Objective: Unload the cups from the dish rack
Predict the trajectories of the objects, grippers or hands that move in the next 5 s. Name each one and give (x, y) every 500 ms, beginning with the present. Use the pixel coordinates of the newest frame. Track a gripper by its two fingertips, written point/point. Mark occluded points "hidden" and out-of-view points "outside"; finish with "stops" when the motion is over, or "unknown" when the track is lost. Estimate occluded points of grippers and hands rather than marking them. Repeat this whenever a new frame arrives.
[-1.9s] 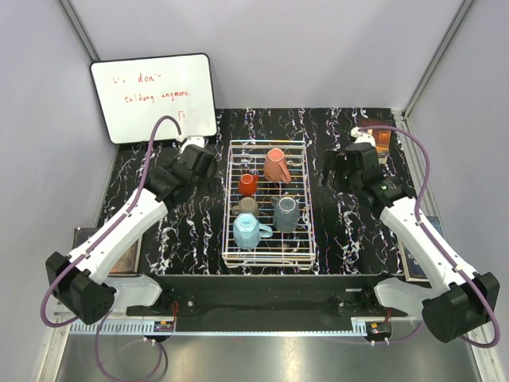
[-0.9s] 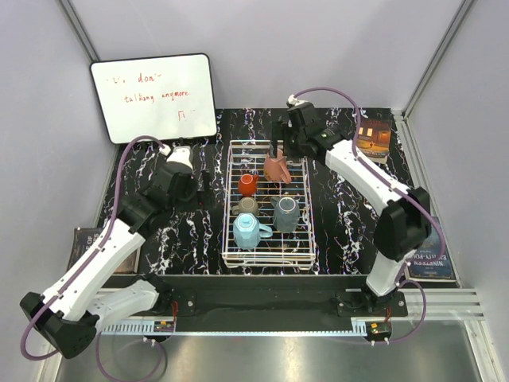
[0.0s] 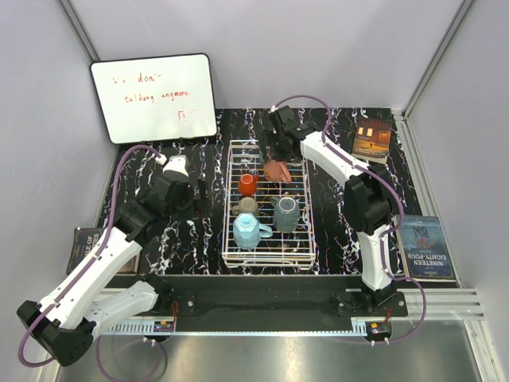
salmon pink mug: (276, 169) (275, 169) (275, 169) (272, 162) (274, 165) (275, 166) (267, 173) (266, 174) (264, 173) (265, 173) (259, 177)
left gripper: (204, 216)/(187, 218) (204, 219)/(187, 220) (206, 218)/(189, 220) (224, 196)/(213, 207) (250, 167)/(241, 177) (258, 159)/(250, 168) (268, 162)/(260, 172) (270, 168)/(262, 177) (268, 174)/(260, 182) (271, 172)/(263, 180) (268, 177)/(260, 183)
right gripper: (265, 161)/(283, 162) (266, 161)/(284, 162) (267, 159)/(285, 161) (265, 150)/(284, 158) (271, 153)/(282, 164) (273, 153)/(284, 164) (264, 159)/(275, 169) (262, 161)/(274, 170) (261, 160)/(274, 170) (262, 159)/(274, 169) (257, 165)/(269, 174)

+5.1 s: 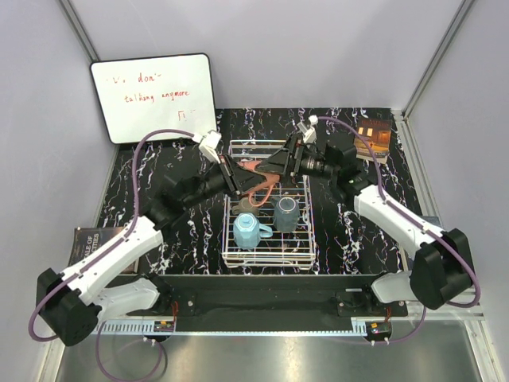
salmon pink mug: (258, 178) (209, 178) (165, 170) (181, 165) stops
left gripper: (266, 178)/(259, 184) (224, 173)/(218, 181) (177, 166)/(170, 167) (192, 160)/(185, 161) (193, 161)/(185, 162) (199, 147)/(182, 152) (208, 170)/(190, 175) (203, 198)/(186, 201) (206, 208)/(189, 212) (211, 210)/(193, 214) (212, 210)/(194, 214)
right gripper: (255, 167)/(268, 175) (275, 147)/(289, 159) (309, 168)/(322, 173) (313, 180)/(328, 184) (310, 184)/(326, 187) (310, 184)/(326, 187) (297, 176)/(314, 179) (280, 197)/(297, 197) (276, 212)/(294, 211) (273, 218)/(293, 215) (273, 220)/(293, 216)

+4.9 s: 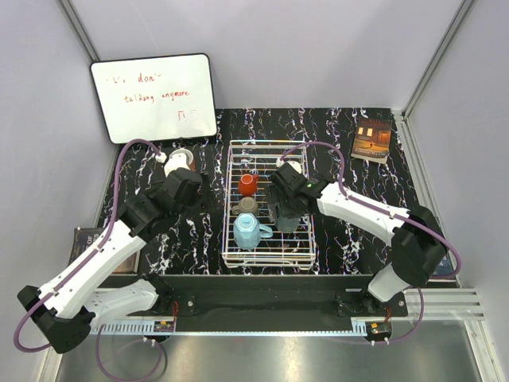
light blue faceted mug: (249, 231) (249, 231) (249, 231) (249, 231) (253, 231) (262, 230) (265, 228) (255, 228) (250, 228) stops
left gripper: (211, 210)/(193, 214) (214, 209)/(197, 213) (254, 203)/(237, 205) (265, 224)/(247, 225) (270, 231)/(251, 231) (277, 232)/(258, 232) (278, 232)/(259, 232) (267, 235)/(248, 234) (258, 234)/(240, 233) (252, 229)/(235, 229) (247, 226)/(231, 227)
right gripper: (273, 220)/(293, 216) (275, 217)/(294, 214) (298, 184)/(314, 188) (306, 200)/(321, 203) (308, 207)/(324, 209) (309, 211)/(324, 213) (309, 212)/(324, 214) (303, 212)/(319, 213) (293, 211)/(310, 211) (281, 212)/(300, 211) (274, 216)/(294, 213)

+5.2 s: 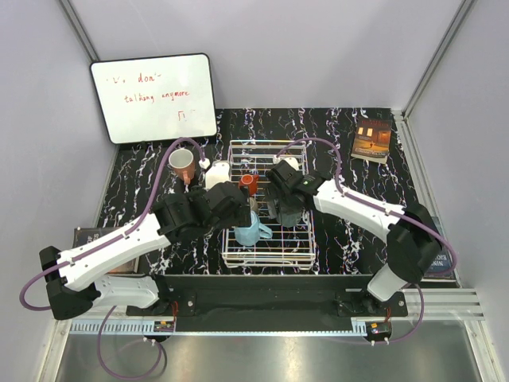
dark grey-blue mug: (289, 209) (288, 208) (284, 190) (291, 171) (286, 170) (288, 172) (285, 178) (281, 178) (241, 187) hidden (152, 180)
left gripper: (247, 226)/(231, 227) (247, 227)/(230, 227) (248, 214)/(237, 222) (251, 187)/(240, 200) (273, 189)/(261, 200) (283, 185)/(271, 194) (295, 190)/(286, 196) (292, 190)/(283, 197) (237, 191)/(230, 197) (174, 181)/(167, 183) (162, 176)/(155, 177)
right gripper: (272, 217)/(293, 214) (277, 214)/(296, 213) (277, 195)/(293, 203) (285, 169)/(300, 181) (281, 169)/(295, 180) (284, 172)/(298, 182) (282, 178)/(296, 188) (283, 177)/(297, 187) (292, 176)/(307, 187) (302, 178)/(316, 188) (302, 183)/(317, 191)

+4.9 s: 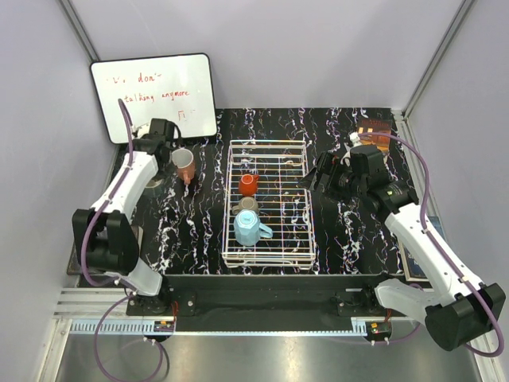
light blue faceted mug: (250, 228) (250, 228) (250, 228) (250, 228) (250, 228) (250, 228) (250, 228) (250, 228) (251, 228) (256, 222) (292, 163)
left gripper: (162, 177)/(155, 177) (159, 175)/(152, 176) (163, 167)/(155, 169) (165, 162)/(153, 165) (168, 152)/(146, 161) (184, 122)/(162, 136) (189, 162)/(170, 171) (187, 184)/(169, 192) (188, 191)/(171, 198) (191, 194)/(174, 201) (206, 184)/(194, 196)
right gripper: (302, 182)/(317, 191) (302, 186)/(318, 193) (301, 187)/(318, 194) (300, 185)/(318, 192) (300, 184)/(317, 191) (270, 206)/(288, 204) (250, 224)/(267, 220) (240, 233)/(259, 227) (241, 237)/(259, 229) (246, 233)/(264, 224) (282, 162)/(299, 174)

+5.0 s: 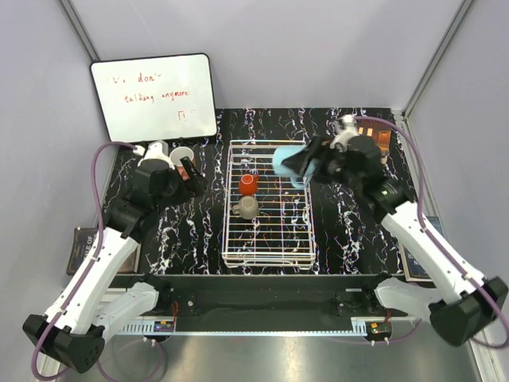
light blue faceted mug: (293, 163) (284, 166) (283, 174) (283, 176) (282, 184) (283, 184) (274, 187) (248, 191) (229, 194) (188, 200) (171, 203)
left gripper: (205, 185)/(193, 197) (234, 177)/(221, 187) (256, 174)/(243, 184) (280, 185)/(267, 193) (294, 190)/(283, 197) (296, 188)/(286, 195) (286, 191)/(277, 197) (261, 188)/(254, 196) (241, 191)/(234, 199) (201, 195)/(194, 199) (183, 197)/(175, 199)
right gripper: (282, 162)/(299, 174) (279, 161)/(294, 172) (279, 168)/(293, 178) (278, 172)/(293, 181) (278, 179)/(293, 187) (280, 177)/(293, 186) (275, 179)/(290, 196) (278, 175)/(288, 189) (284, 172)/(298, 184) (284, 177)/(300, 188) (285, 181)/(302, 192)

